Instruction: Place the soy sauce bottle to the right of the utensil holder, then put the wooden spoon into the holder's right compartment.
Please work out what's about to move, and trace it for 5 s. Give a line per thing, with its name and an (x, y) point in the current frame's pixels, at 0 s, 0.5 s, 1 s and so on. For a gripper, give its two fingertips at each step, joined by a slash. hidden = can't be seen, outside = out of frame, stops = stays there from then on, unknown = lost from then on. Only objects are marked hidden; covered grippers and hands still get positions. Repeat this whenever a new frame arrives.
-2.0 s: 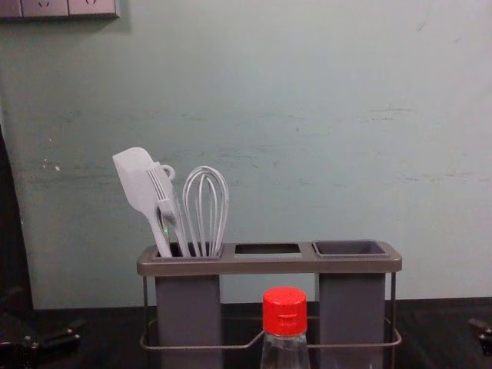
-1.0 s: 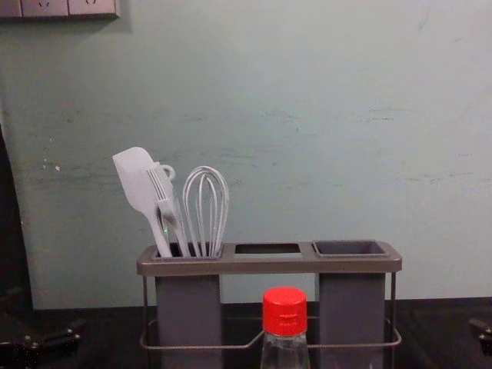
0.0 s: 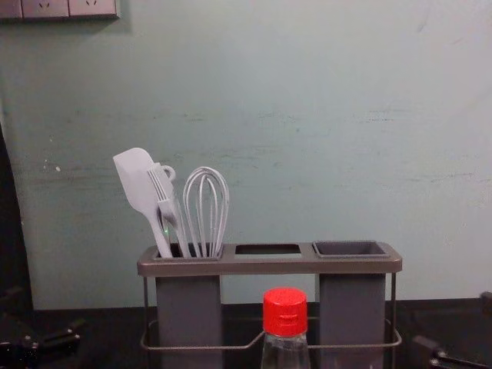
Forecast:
soy sauce bottle with red cap: (285, 355) (285, 355) (285, 355) (285, 355) (289, 353) (318, 340) (400, 322) (482, 315) (474, 308) (450, 301) (436, 304)
right gripper: (417, 345)/(484, 301) (319, 339)/(392, 304) (249, 327)/(324, 296) (231, 318)/(292, 292) (240, 311)/(287, 292) (278, 286)/(332, 274) (362, 258)/(412, 249) (451, 249)/(490, 243) (443, 240)/(490, 235) (422, 233)/(470, 230) (413, 234)/(458, 234)

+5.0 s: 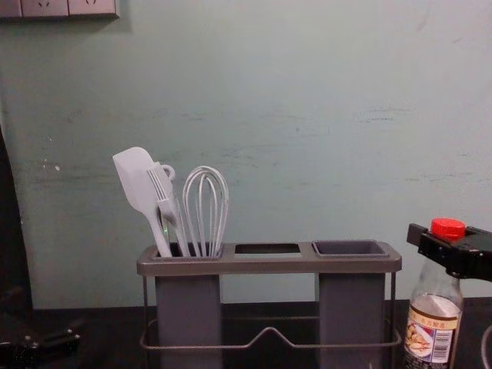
soy sauce bottle with red cap: (436, 304) (430, 307) (430, 311) (426, 313) (423, 314) stops
right gripper: (413, 234)/(458, 234) (409, 239)/(455, 240) (408, 243)/(455, 245) (412, 226)/(462, 222) (410, 212)/(468, 199) (378, 306)/(444, 277) (364, 367)/(427, 356) (365, 367)/(427, 363) outside outside outside

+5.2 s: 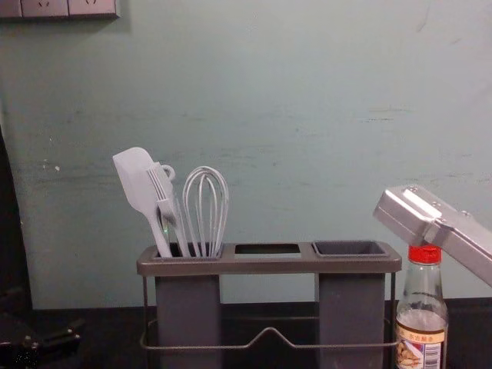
wooden spoon: hidden hidden hidden hidden hidden hidden hidden (454, 217) (457, 220) (459, 222) (458, 201)
right gripper: outside outside outside outside outside outside outside (388, 176)/(450, 141) (392, 179)/(457, 144) (395, 180)/(461, 145) (397, 157)/(463, 124)

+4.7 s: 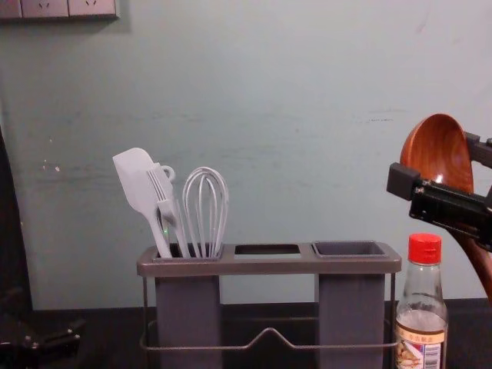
wooden spoon: (459, 221) (457, 188) (397, 129) (354, 98) (347, 114) (341, 129) (344, 171) (341, 204) (340, 216) (339, 228) (326, 240)
right gripper: (395, 179)/(461, 144) (397, 143)/(464, 111) (344, 75)/(402, 52) (305, 48)/(359, 25) (304, 60)/(359, 42) (304, 72)/(359, 59) (307, 111)/(362, 101) (305, 146)/(358, 134) (303, 160)/(356, 146) (302, 174)/(354, 158) (300, 179)/(353, 158)

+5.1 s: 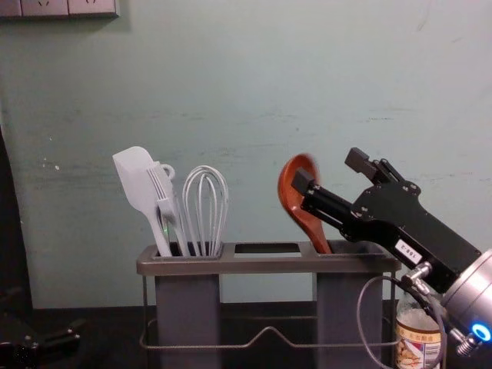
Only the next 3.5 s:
wooden spoon: (323, 243) (327, 252) stops
right gripper: (300, 180)/(353, 158) (298, 148)/(354, 127) (339, 52)/(398, 25) (437, 58)/(490, 29) (464, 161)/(490, 136) (464, 251)/(490, 229) (457, 268)/(490, 248) (457, 268)/(490, 248)

